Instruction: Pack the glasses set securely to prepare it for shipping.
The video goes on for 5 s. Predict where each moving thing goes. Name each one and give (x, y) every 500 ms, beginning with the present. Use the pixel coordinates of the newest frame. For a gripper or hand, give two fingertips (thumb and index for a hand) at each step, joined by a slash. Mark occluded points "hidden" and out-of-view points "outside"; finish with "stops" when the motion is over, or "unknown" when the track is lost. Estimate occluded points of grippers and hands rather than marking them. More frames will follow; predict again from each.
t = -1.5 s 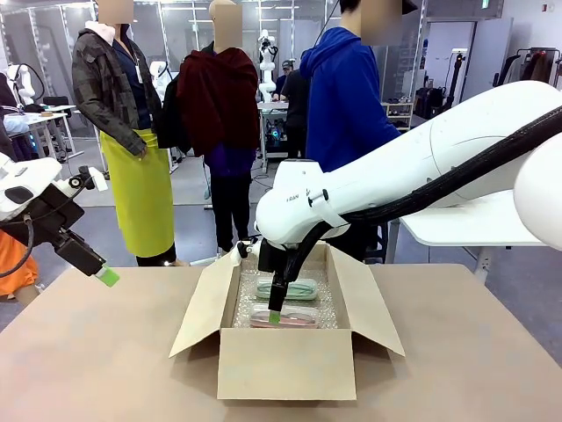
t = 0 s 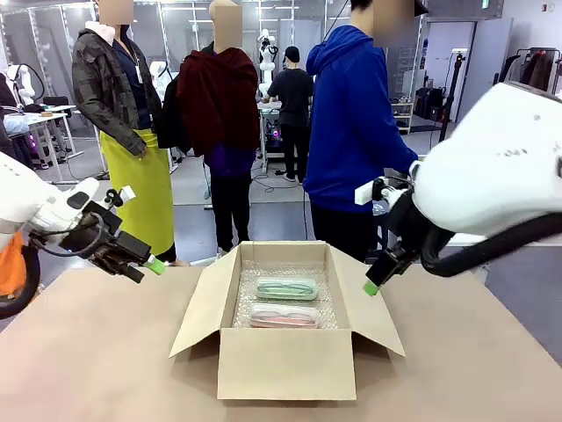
open cardboard box lined with bubble wrap: (286, 317) (286, 317) (286, 317) (286, 317) (286, 317) (290, 317) (296, 316) (300, 316) (300, 316) (293, 317) (248, 318)
green glasses case: (286, 288) (286, 288) (286, 288) (286, 288) (286, 288) (289, 288) (293, 288) (295, 288) (296, 288) (291, 288) (259, 289)
pink glasses case: (284, 316) (284, 316) (284, 316) (284, 316) (284, 316) (288, 316) (293, 315) (297, 315) (298, 316) (291, 316) (254, 318)
hand on the left: outside outside outside (413, 167)/(409, 176) (408, 176)/(405, 187) (407, 182)/(406, 194) (410, 182)/(412, 191) stops
hand on the right: outside outside outside (393, 144)/(397, 142) outside outside (389, 162)/(394, 164) (389, 162)/(394, 164) outside outside outside
robot's left gripper: (164, 270)/(143, 277) (172, 277)/(151, 286) (173, 284)/(152, 295) (187, 288)/(167, 308) (202, 295)/(183, 317) (207, 304)/(197, 320) (201, 301)/(197, 311) (202, 291)/(201, 293) (202, 291)/(201, 291) (201, 291)/(201, 291) (156, 288)/(156, 289)
robot's right gripper: (396, 273)/(368, 291) (405, 276)/(375, 293) (413, 271)/(382, 286) (461, 252)/(432, 260) (457, 255)/(428, 263) stops

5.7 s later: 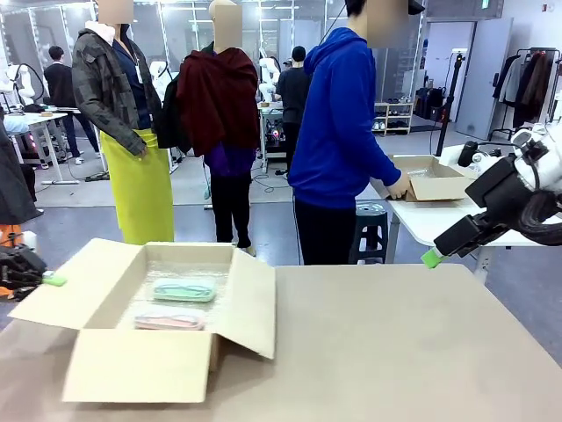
open cardboard box lined with bubble wrap: (156, 318) (111, 323) (104, 324) stops
open cardboard box lined with bubble wrap: (427, 178) (423, 175) (415, 165) (375, 162) (369, 170) (382, 193) (351, 217) (311, 260) (297, 290) (292, 303) (286, 315)
green glasses case: (184, 290) (136, 295) (130, 295) stops
pink glasses case: (169, 319) (114, 325) (108, 326) stops
hand on the left: (409, 179)/(410, 189) (407, 172)/(405, 183) (381, 159)/(382, 172) (330, 161)/(329, 181) (316, 167)/(316, 190) (320, 182)/(324, 206) (309, 186)/(303, 199) (277, 207)/(259, 213) (259, 225)/(241, 231) (253, 232)/(238, 239) (246, 239)/(235, 247)
hand on the right: outside outside outside (408, 140)/(418, 152) (416, 147)/(425, 168) (418, 170)/(423, 181) (382, 193)/(387, 195) (344, 219)/(351, 221) (339, 234)/(344, 238) (347, 238)/(347, 244) (355, 241)/(351, 251)
robot's left gripper: (59, 286)/(59, 287) outside outside outside outside outside outside (29, 230)/(21, 231) (55, 273)/(48, 252) (54, 279)/(48, 257) (55, 278)/(50, 256)

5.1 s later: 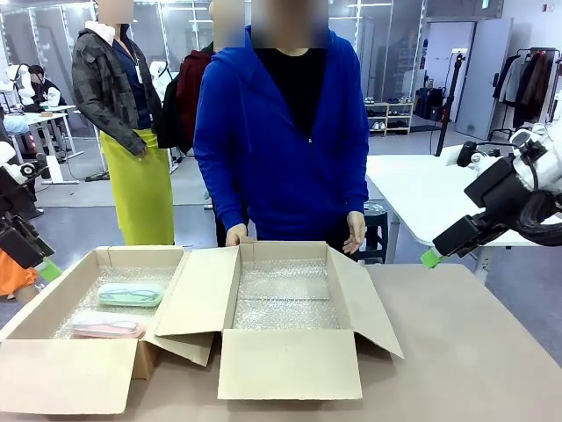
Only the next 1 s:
hand on the left: (245, 241)/(234, 249) (287, 241)/(285, 246) (328, 240)/(335, 243)

